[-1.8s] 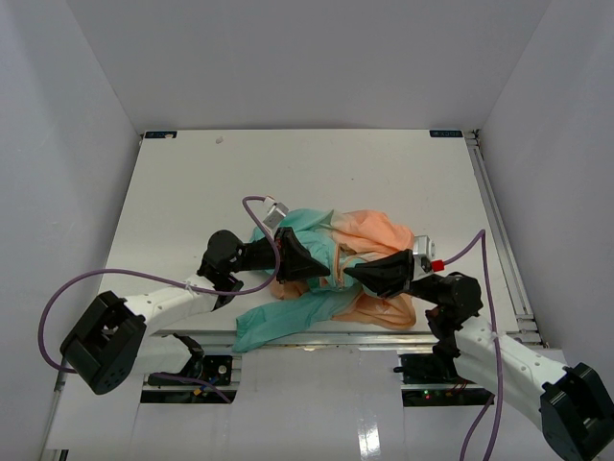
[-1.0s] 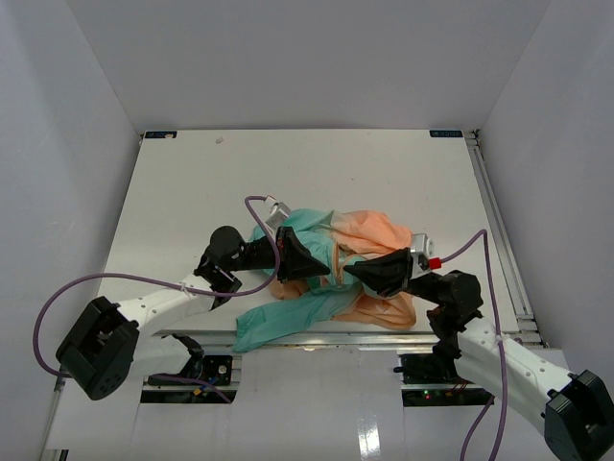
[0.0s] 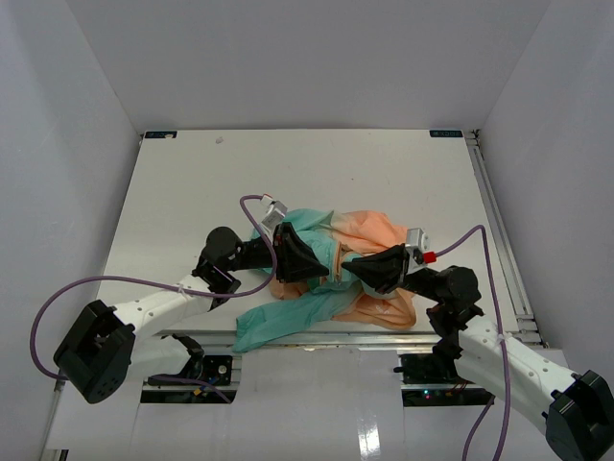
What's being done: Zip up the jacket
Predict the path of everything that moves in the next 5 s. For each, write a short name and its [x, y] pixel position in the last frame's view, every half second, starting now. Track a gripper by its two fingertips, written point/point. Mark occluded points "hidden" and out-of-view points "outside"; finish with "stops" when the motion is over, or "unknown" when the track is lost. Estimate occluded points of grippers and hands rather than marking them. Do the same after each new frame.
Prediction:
robot's left gripper: [330, 263]/[329, 270] [330, 264]/[329, 273] [332, 274]/[332, 274] [330, 268]/[330, 268] [332, 264]/[332, 264] [329, 259]/[329, 259] [329, 258]/[332, 264] [328, 256]/[332, 266] [331, 264]/[331, 264] [333, 261]/[333, 261] [335, 257]/[335, 257]
robot's right gripper: [342, 262]/[342, 262] [340, 262]/[340, 262] [339, 263]/[339, 263] [341, 257]/[341, 257] [339, 254]/[339, 254] [338, 250]/[338, 250] [336, 248]/[336, 248] [337, 251]/[337, 251] [337, 251]/[337, 251] [338, 245]/[338, 245] [340, 241]/[340, 241]

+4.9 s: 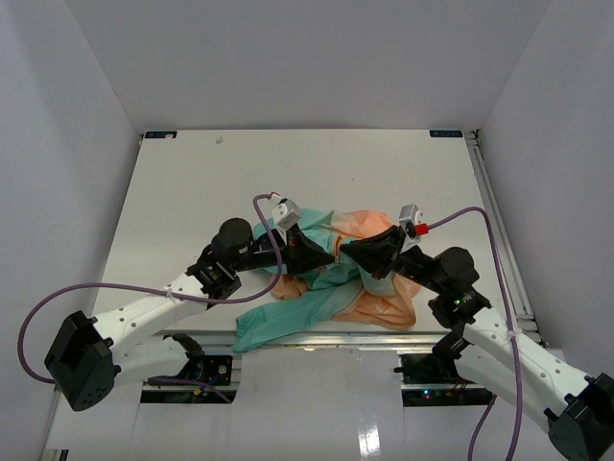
robot's right gripper: [340, 243]/[340, 243] [339, 238]/[339, 238] [340, 233]/[340, 233] [339, 241]/[348, 231] [345, 248]/[354, 231] [336, 275]/[342, 252] [324, 278]/[327, 263] [324, 271]/[326, 262] [328, 262]/[329, 260] [325, 265]/[326, 262] [324, 261]/[324, 261]

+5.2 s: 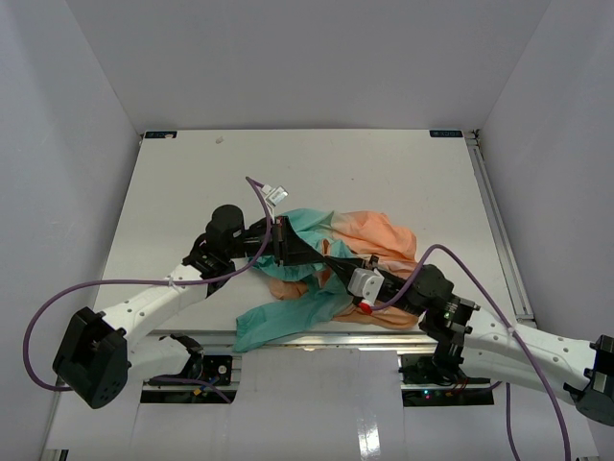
teal and orange jacket: [334, 273] [333, 272] [333, 272] [331, 270] [325, 253] [321, 203] [321, 189] [317, 190] [325, 197] [330, 211] [322, 219]
robot's left gripper: [324, 258]/[324, 258] [319, 248]/[319, 248] [317, 250]/[317, 250] [317, 272]/[317, 272] [309, 264]/[309, 264] [261, 217]/[261, 217] [215, 182]/[215, 182] [191, 187]/[191, 187] [224, 208]/[224, 208] [297, 272]/[298, 272] [289, 233]/[312, 243]
robot's right gripper: [323, 257]/[323, 257] [319, 241]/[319, 241] [319, 240]/[319, 240] [329, 214]/[329, 214] [346, 155]/[346, 155] [387, 109]/[387, 109] [398, 96]/[398, 96] [427, 100]/[427, 100] [429, 95]/[429, 95] [386, 95]/[386, 94] [373, 117]/[399, 113]

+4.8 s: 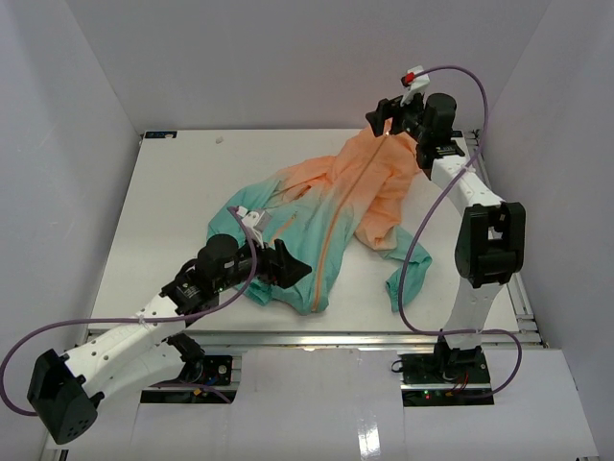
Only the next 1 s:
robot's left gripper: [289, 257]/[310, 266] [292, 219]/[316, 229] [284, 227]/[308, 239]
robot's right gripper: [368, 114]/[392, 104] [364, 155]/[392, 155] [364, 232]/[392, 226]

